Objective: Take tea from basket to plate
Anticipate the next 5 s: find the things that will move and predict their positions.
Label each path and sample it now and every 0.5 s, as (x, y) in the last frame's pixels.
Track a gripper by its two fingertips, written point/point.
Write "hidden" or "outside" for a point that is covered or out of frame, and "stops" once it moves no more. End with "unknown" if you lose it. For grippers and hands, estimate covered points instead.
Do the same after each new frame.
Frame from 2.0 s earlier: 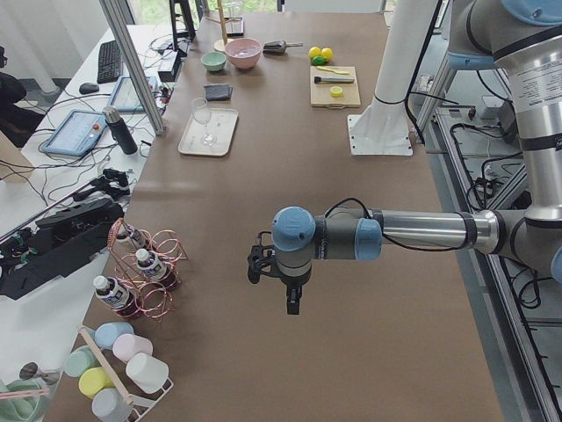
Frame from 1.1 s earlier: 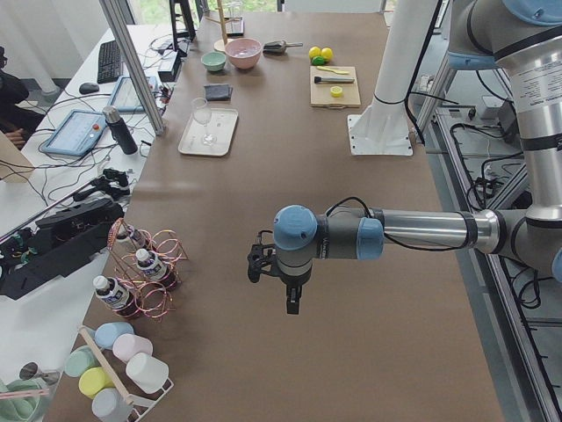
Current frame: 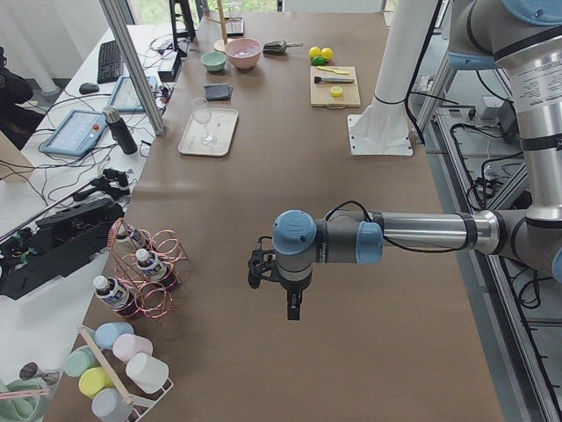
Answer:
left gripper: (293, 319)/(294, 304) (288, 316)/(289, 301) (282, 313)/(283, 298) (274, 307)/(274, 292) (260, 292)/(255, 279) (249, 267)/(240, 267) (231, 253)/(221, 257) (208, 245)/(195, 249) (179, 242)/(161, 245) (151, 239)/(127, 241) (134, 238)/(110, 239)
right gripper: outside outside outside (262, 20)/(272, 21) (253, 35)/(269, 35) (246, 37)/(266, 37) (245, 41)/(266, 41) (245, 43)/(265, 44) (244, 42)/(263, 43) (243, 40)/(262, 42) (247, 44)/(267, 45)

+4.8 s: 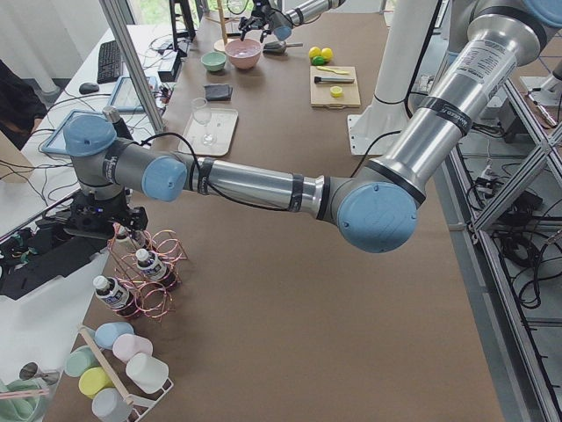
copper wire basket: (147, 273) (147, 273) (147, 273) (147, 272) (156, 252) (169, 229) (211, 189) (252, 149) (279, 121) (283, 113) (285, 109)
tea bottle with white cap: (136, 243) (136, 243) (136, 243) (136, 242) (146, 221) (159, 199) (199, 165) (238, 131) (265, 107) (270, 99) (273, 94)
tea bottle with white cap: (118, 297) (118, 297) (118, 297) (118, 297) (126, 273) (139, 248) (186, 208) (234, 169) (266, 140) (272, 129) (275, 123)
tea bottle with white cap: (156, 270) (156, 270) (156, 270) (156, 270) (166, 248) (179, 224) (220, 186) (261, 147) (288, 120) (293, 110) (294, 106)
left gripper: (136, 237)/(110, 239) (133, 239)/(111, 240) (129, 240)/(112, 240) (126, 241)/(113, 241) (136, 212)/(127, 212) (151, 182)/(144, 181) (195, 141)/(188, 141) (240, 101)/(233, 100) (270, 73)/(264, 73) (278, 67)/(273, 67) (283, 64)/(277, 64)
right gripper: (242, 40)/(262, 41) (252, 48)/(272, 50) (262, 57)/(282, 58) (271, 66)/(292, 66) stops

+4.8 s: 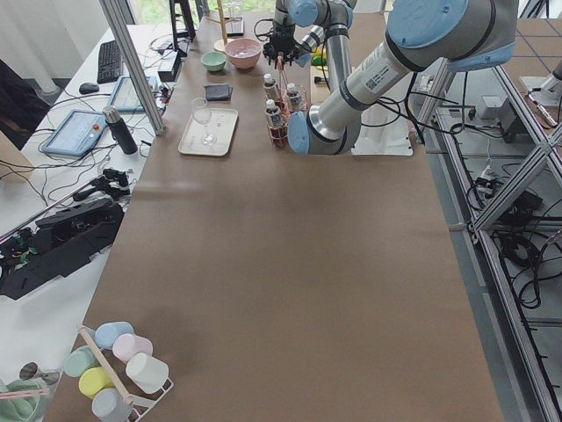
tea bottle with white cap: (273, 94) (273, 95) (272, 95) (272, 95) (272, 95) (272, 95) (271, 94) (271, 90) (271, 85) (271, 80) (258, 63)
right gripper: (270, 66)/(292, 66) (268, 66)/(289, 66) (266, 66)/(287, 67) (261, 69)/(282, 71) (259, 72)/(280, 74) (259, 74)/(276, 76) (260, 77)/(272, 78) (261, 73)/(271, 74) (262, 67)/(271, 68) (262, 60)/(271, 62) (249, 40)/(258, 41)

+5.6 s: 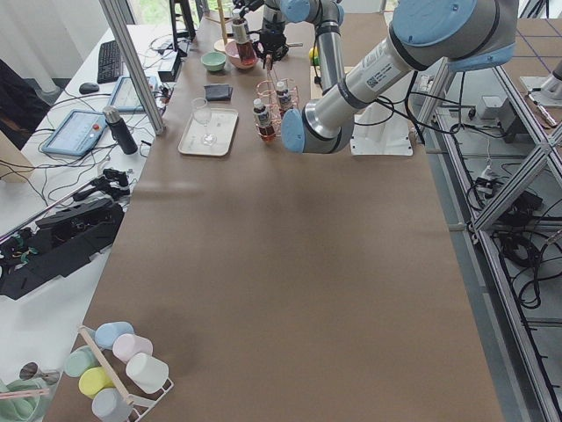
copper wire basket: (277, 105) (264, 112) (250, 124) (225, 167) (197, 210) (160, 246) (154, 252) (149, 259) stops
tea bottle with white cap: (243, 43) (222, 59) (204, 75) (210, 88) (216, 99) (218, 99) stops
tea bottle with white cap: (263, 120) (249, 130) (234, 143) (205, 189) (174, 233) (135, 269) (128, 274) (122, 280) stops
tea bottle with white cap: (284, 103) (272, 111) (259, 123) (234, 166) (208, 208) (172, 242) (165, 249) (157, 255) stops
left gripper: (272, 62)/(266, 62) (257, 65)/(250, 65) (240, 73)/(233, 73) (208, 119)/(200, 118) (176, 164)/(167, 163) (147, 202)/(137, 200) (144, 210)/(124, 207) (141, 219)/(111, 214) (164, 237)/(136, 229) (200, 260)/(181, 249) (237, 283)/(225, 269)
right gripper: (234, 17)/(242, 17) (214, 34)/(222, 36) (197, 51)/(204, 54) (204, 65)/(211, 68) (211, 77)/(218, 80) (213, 78)/(220, 82) (214, 79)/(222, 83) (215, 80)/(223, 84) (217, 77)/(228, 83) (221, 73)/(234, 80) (225, 69)/(240, 77)

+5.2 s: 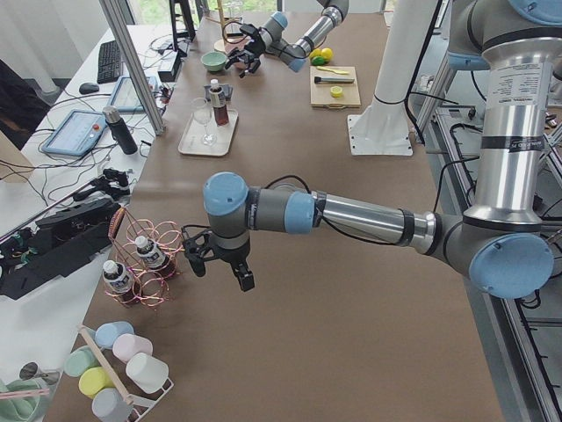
left gripper: (249, 290)/(240, 275) (267, 317)/(260, 300) (273, 326)/(269, 310) (255, 316)/(253, 301) (244, 310)/(243, 295) (257, 320)/(257, 304) (265, 325)/(265, 309) (259, 319)/(259, 304) (254, 314)/(254, 299) (252, 314)/(253, 300) (251, 318)/(255, 304)
right gripper: (226, 68)/(241, 76) (236, 64)/(252, 71) (244, 61)/(259, 65) (259, 56)/(269, 59) (273, 45)/(277, 48) (278, 28)/(281, 30) (283, 15)/(284, 17) (286, 14)/(287, 16) (289, 13)/(290, 16) stops

